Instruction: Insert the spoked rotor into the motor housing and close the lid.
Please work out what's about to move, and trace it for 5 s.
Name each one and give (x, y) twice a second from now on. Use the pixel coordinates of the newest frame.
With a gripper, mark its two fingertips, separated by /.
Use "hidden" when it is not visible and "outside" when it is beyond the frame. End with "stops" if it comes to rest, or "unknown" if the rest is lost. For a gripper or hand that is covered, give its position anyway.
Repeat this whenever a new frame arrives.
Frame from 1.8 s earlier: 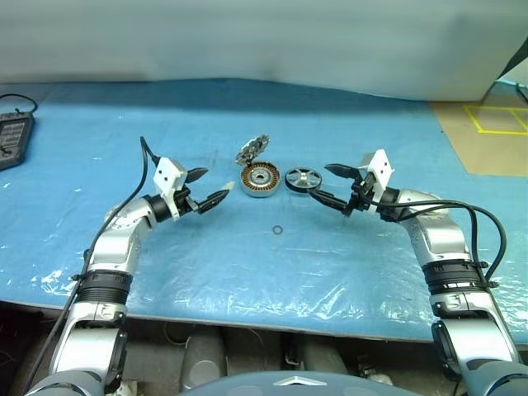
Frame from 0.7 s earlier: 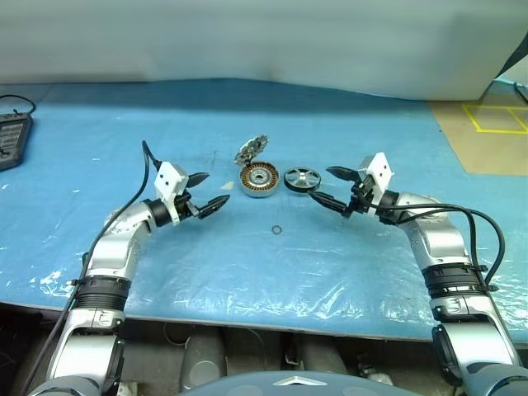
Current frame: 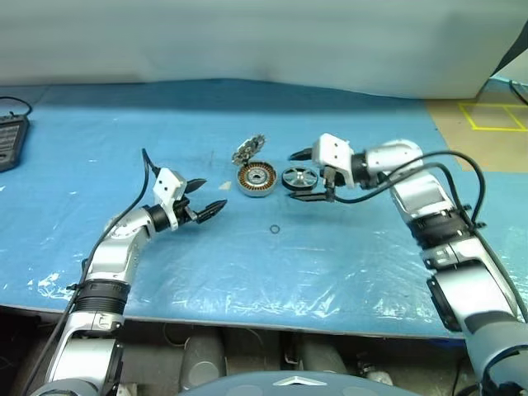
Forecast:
motor housing with copper coils: (257, 179) (255, 179) (253, 178) (253, 178) (251, 181) (247, 185) (247, 183) (237, 195) (220, 207) (214, 207) (210, 223)
round metal lid with circuit board: (248, 149) (247, 149) (245, 148) (245, 148) (242, 152) (236, 159) (237, 158) (232, 166) (221, 176) (220, 177) (196, 191)
left gripper: (207, 181)/(228, 200) (203, 181)/(225, 199) (199, 181)/(222, 199) (197, 182)/(220, 200) (194, 182)/(217, 200) (186, 182)/(211, 199) (183, 185)/(207, 201) (172, 185)/(198, 202) (165, 190)/(192, 207) (153, 197)/(182, 214) (148, 192)/(177, 208)
right gripper: (288, 158)/(288, 196) (272, 163)/(271, 200) (260, 169)/(258, 205) (257, 175)/(256, 204) (255, 182)/(256, 200) (251, 185)/(251, 203) (250, 183)/(251, 201) (237, 194)/(235, 208) (216, 206)/(210, 216) (204, 202)/(199, 210) (192, 213)/(186, 224)

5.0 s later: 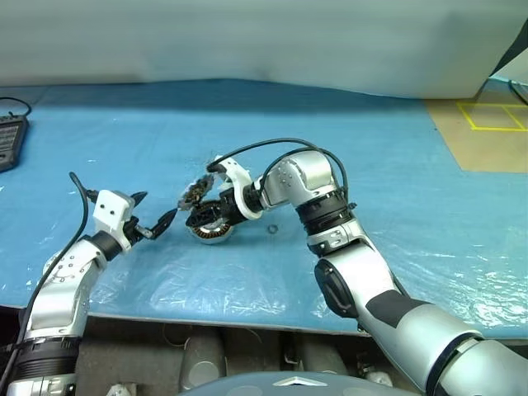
motor housing with copper coils: (210, 223) (209, 222) (208, 222) (208, 222) (208, 222) (212, 221) (224, 224) (229, 219) (224, 220) (218, 226) (212, 232)
round metal lid with circuit board: (196, 191) (195, 192) (194, 192) (193, 192) (193, 192) (201, 190) (222, 189) (240, 185) (237, 187) (223, 193) (208, 199)
left gripper: (148, 192)/(177, 208) (150, 191)/(179, 207) (153, 189)/(180, 206) (154, 190)/(182, 207) (154, 193)/(182, 209) (154, 195)/(182, 210) (154, 195)/(182, 210) (154, 199)/(182, 214) (154, 202)/(182, 217) (157, 200)/(184, 216) (160, 198)/(186, 215)
right gripper: (192, 213)/(186, 224) (202, 212)/(209, 231) (213, 211)/(233, 238) (214, 212)/(244, 240) (213, 219)/(236, 241) (217, 221)/(235, 238) (228, 223)/(238, 241) (229, 219)/(230, 237) (226, 213)/(224, 234) (238, 203)/(234, 228) (250, 193)/(245, 223)

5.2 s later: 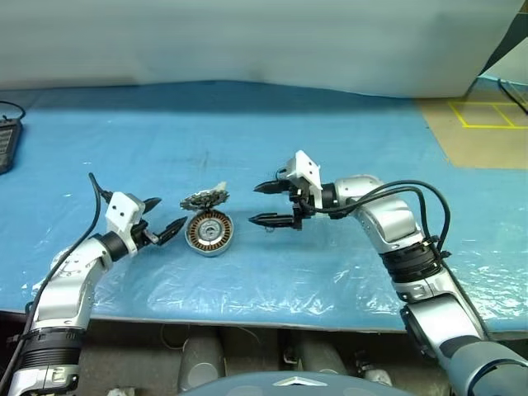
small dark ring washer: (271, 228) (271, 228) (271, 228) (270, 226) (252, 210) (214, 224) (207, 231) stops
left gripper: (162, 199)/(187, 217) (168, 212)/(190, 234) (174, 224)/(193, 252) (181, 219)/(200, 247) (170, 215)/(191, 240) (164, 213)/(186, 238) (167, 219)/(188, 244) stops
right gripper: (253, 190)/(248, 219) (262, 202)/(257, 231) (271, 214)/(266, 243) (267, 221)/(265, 231) (250, 204)/(250, 215) (210, 218)/(214, 229) (204, 226)/(205, 237) (206, 226)/(207, 237) (208, 221)/(209, 242) (205, 216)/(211, 234) (208, 229)/(209, 233)

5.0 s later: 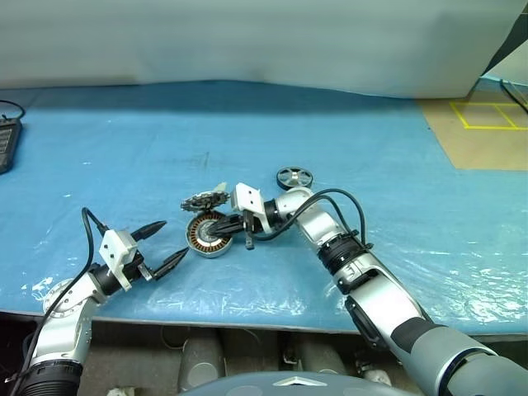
right gripper: (208, 229)/(209, 233) (205, 229)/(206, 233) (205, 229)/(206, 233) (205, 229)/(206, 233) (207, 227)/(208, 231) (210, 223)/(211, 227) (204, 226)/(205, 230) (205, 224)/(205, 228) (212, 227)/(213, 231) (267, 192)/(265, 199) (302, 166)/(298, 180)

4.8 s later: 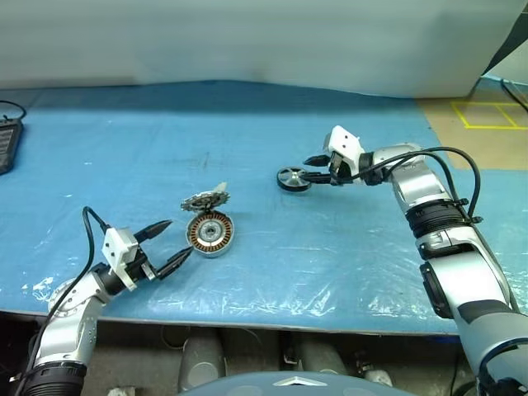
spoked rotor: (295, 178) (296, 180) (291, 182) (288, 181) (284, 183) (278, 192) (276, 203) (251, 220) (226, 225) (209, 224) (207, 226)
left gripper: (172, 221)/(193, 247) (173, 220)/(194, 247) (173, 222)/(193, 247) (172, 223)/(193, 247) (172, 220)/(194, 247) (172, 221)/(193, 247) (174, 223)/(194, 249) (175, 230)/(195, 258) (176, 233)/(195, 263) stops
right gripper: (303, 163)/(299, 176) (300, 172)/(298, 186) (296, 178)/(295, 185) (294, 179)/(293, 184) (290, 181)/(290, 186) (286, 190)/(284, 200) (286, 203)/(284, 209) (261, 218)/(261, 224) (237, 223)/(237, 229) (220, 221)/(221, 228) (218, 222)/(218, 229)

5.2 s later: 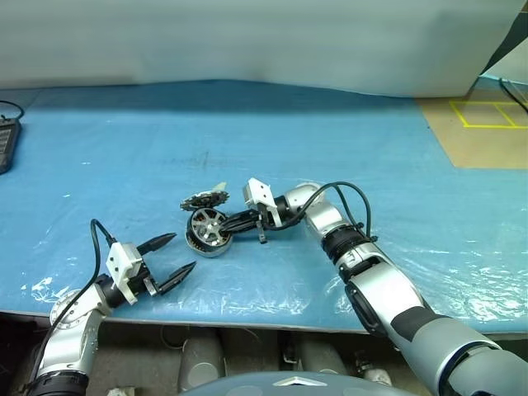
round metal lid with circuit board: (205, 200) (205, 200) (205, 200) (205, 200) (205, 200) (205, 200) (206, 207) (207, 218) (208, 230) stops
left gripper: (177, 233)/(196, 262) (176, 233)/(196, 261) (176, 233)/(196, 260) (176, 232)/(196, 260) (175, 232)/(196, 259) (172, 229)/(193, 256) (167, 225)/(189, 250) (162, 219)/(185, 243) (156, 213)/(181, 236) (166, 222)/(188, 247) (169, 224)/(191, 249)
right gripper: (219, 224)/(219, 230) (218, 222)/(219, 229) (220, 221)/(221, 229) (220, 220)/(223, 229) (221, 213)/(223, 228) (244, 200)/(245, 205) (234, 195)/(235, 197) (218, 212)/(219, 216) (202, 230)/(203, 234) (210, 212)/(209, 225) (205, 207)/(204, 244)

